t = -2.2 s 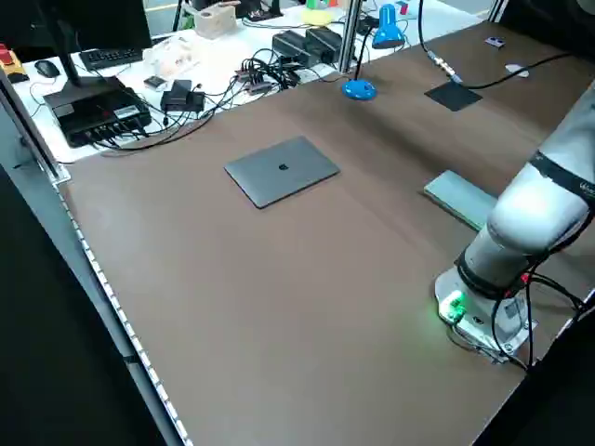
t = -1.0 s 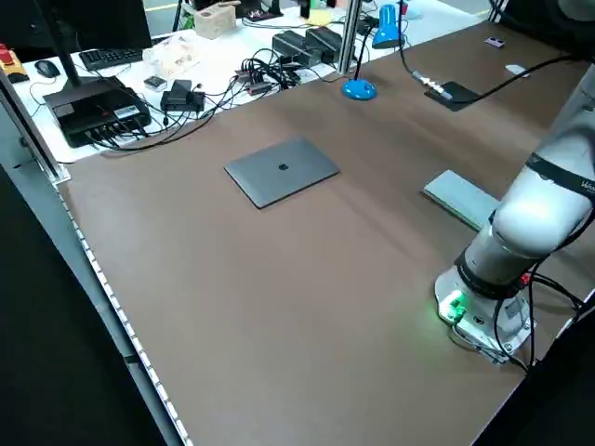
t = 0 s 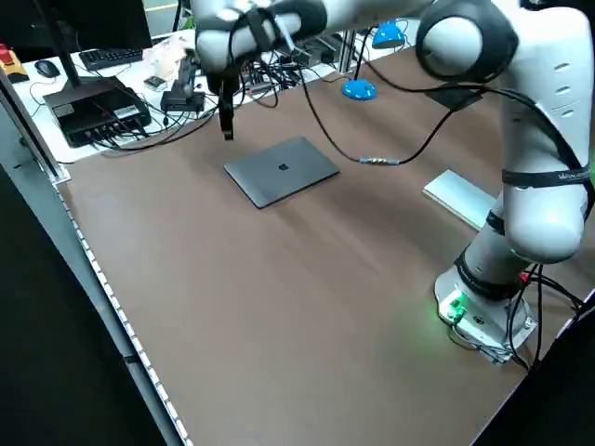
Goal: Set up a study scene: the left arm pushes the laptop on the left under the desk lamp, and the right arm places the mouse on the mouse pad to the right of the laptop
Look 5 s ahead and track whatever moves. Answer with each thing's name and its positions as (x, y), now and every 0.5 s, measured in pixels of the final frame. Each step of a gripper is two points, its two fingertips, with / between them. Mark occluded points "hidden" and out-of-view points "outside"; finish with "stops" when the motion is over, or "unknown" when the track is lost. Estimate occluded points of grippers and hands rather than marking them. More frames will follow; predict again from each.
closed gray laptop: (282, 171) (282, 171) (282, 171) (282, 171) (282, 171) (301, 161) (321, 150) (340, 141) (357, 134) (373, 130) (389, 126)
left gripper: (230, 140)/(227, 138) (234, 175)/(230, 172) (238, 196)/(234, 194) (243, 199)/(239, 197) (248, 203)/(244, 200) (271, 191)/(268, 188) (295, 179)/(291, 177) (319, 171)/(315, 168) (341, 165)/(337, 162) (360, 160)/(356, 158) (379, 156)/(375, 153)
right gripper: outside outside (527, 69)/(512, 59) (526, 72)/(511, 62) (524, 74)/(509, 65) (524, 73)/(510, 65) (523, 72)/(511, 65) (515, 66)/(504, 59) (501, 66)/(490, 61) (485, 74)/(473, 72) (469, 82)/(457, 83)

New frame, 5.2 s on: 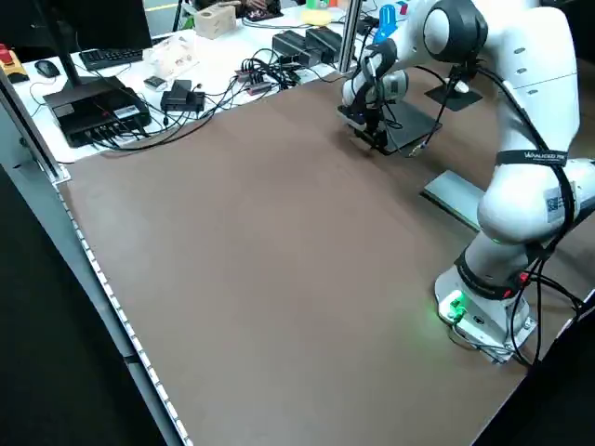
closed gray laptop: (395, 125) (402, 123) (410, 121) (415, 120) stops
left gripper: (387, 154)/(383, 151) (395, 152)/(391, 149) (403, 150)/(399, 147) (400, 144)/(396, 142) (375, 132)/(371, 130) (344, 123)/(340, 121) (317, 112)/(313, 110) (302, 91)/(299, 89) (296, 66)/(292, 64) (311, 28)/(309, 27) outside
right gripper: (462, 85)/(450, 87) (463, 87)/(448, 89) (463, 88)/(446, 90) (470, 83)/(451, 84) (484, 67)/(466, 65) outside outside outside outside outside outside

